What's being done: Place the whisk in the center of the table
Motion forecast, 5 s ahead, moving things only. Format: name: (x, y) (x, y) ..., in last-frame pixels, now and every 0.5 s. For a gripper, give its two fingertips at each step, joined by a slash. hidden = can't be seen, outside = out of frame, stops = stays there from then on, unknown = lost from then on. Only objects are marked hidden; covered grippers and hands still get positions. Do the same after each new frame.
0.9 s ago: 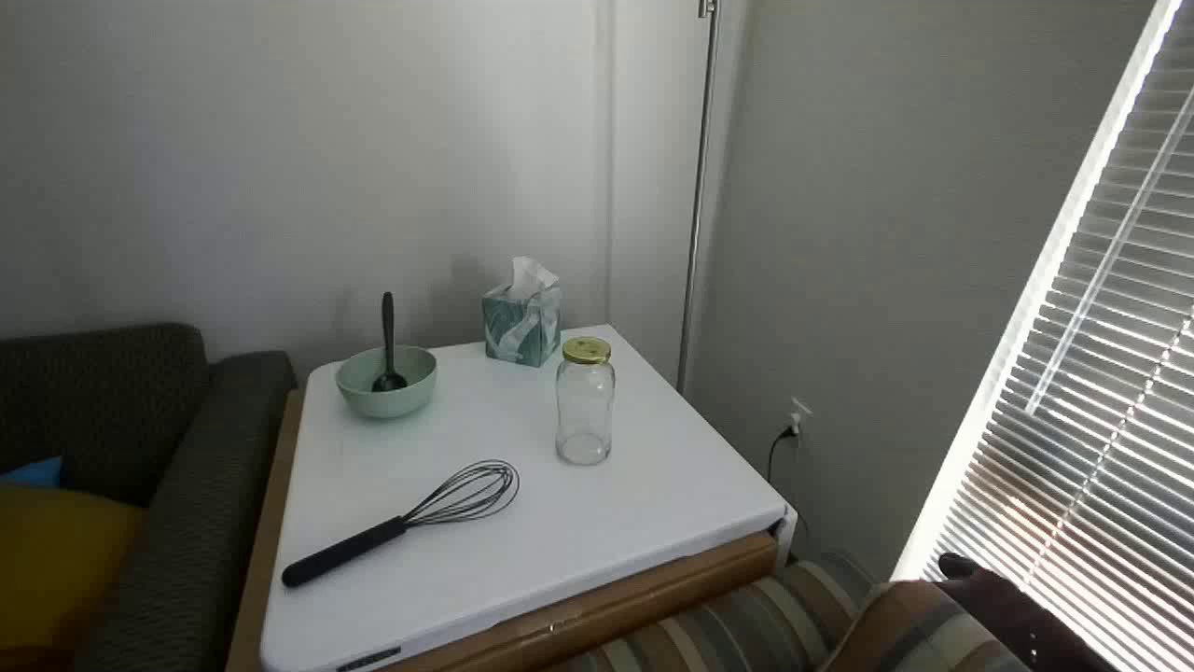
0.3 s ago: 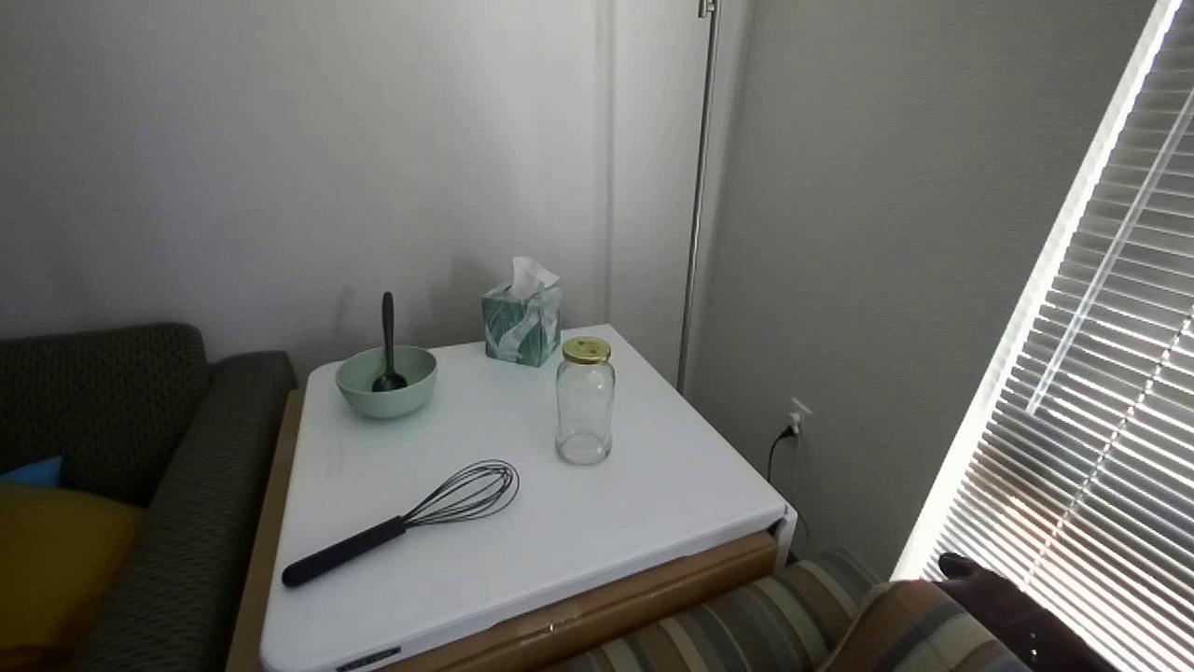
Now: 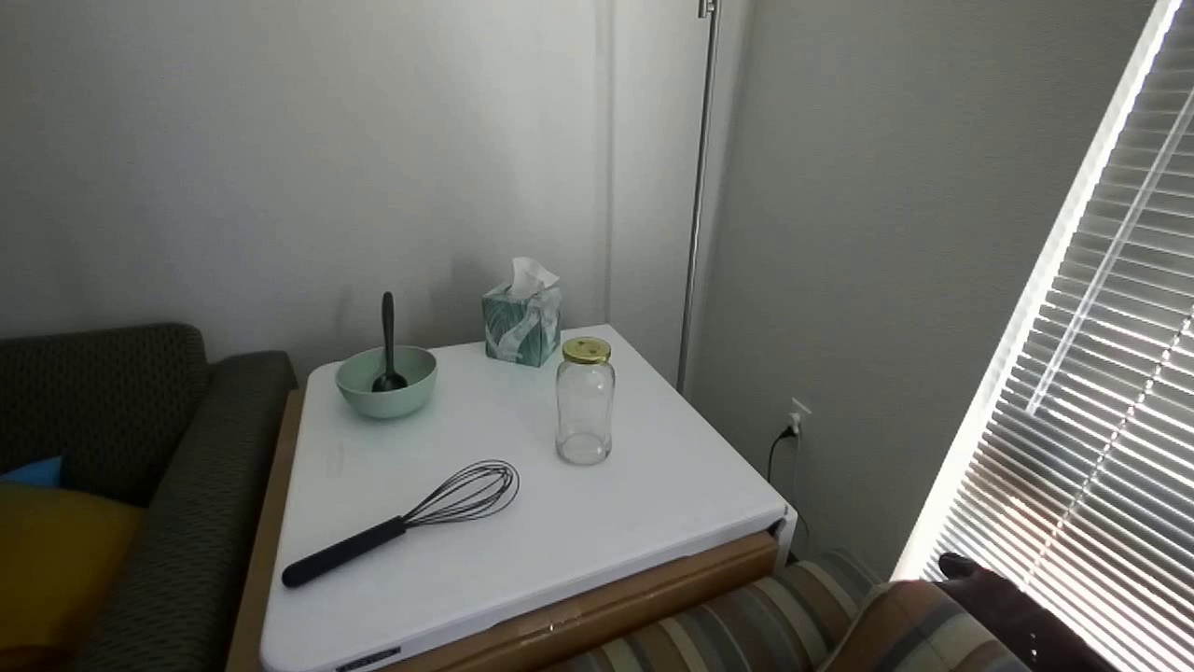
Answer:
gripper: outside (119, 261)/(49, 212) (184, 362)/(121, 305) (234, 368)/(194, 306) (283, 436)/(249, 384) (329, 474)/(291, 429) (322, 510)/(293, 464) (312, 564)/(293, 516) (346, 579)/(346, 527) (350, 576)/(358, 537) (361, 564)/(359, 548)

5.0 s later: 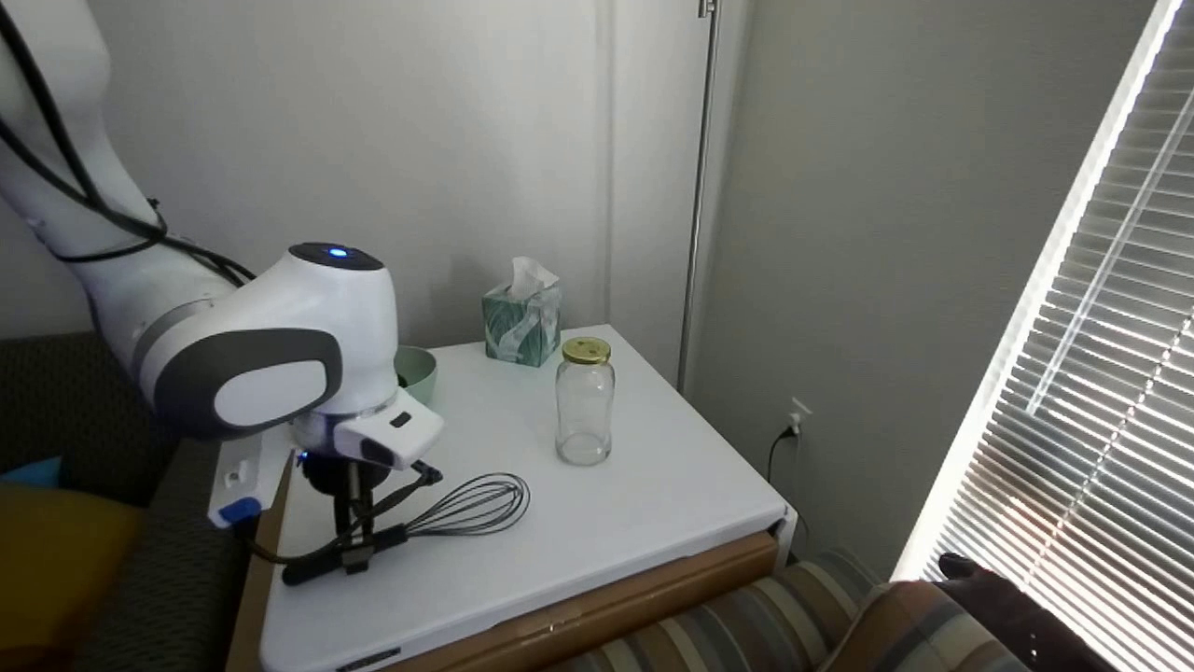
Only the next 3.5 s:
black whisk: (407, 528) (403, 513) (451, 459) (472, 425) (483, 421) (499, 421) stops
gripper: (361, 564)/(359, 548) (369, 557)/(358, 547) (438, 499)/(423, 497) (461, 458)/(446, 458) (475, 453)/(460, 453) (491, 449)/(477, 447) (503, 445)/(467, 439) (446, 416)/(401, 413)

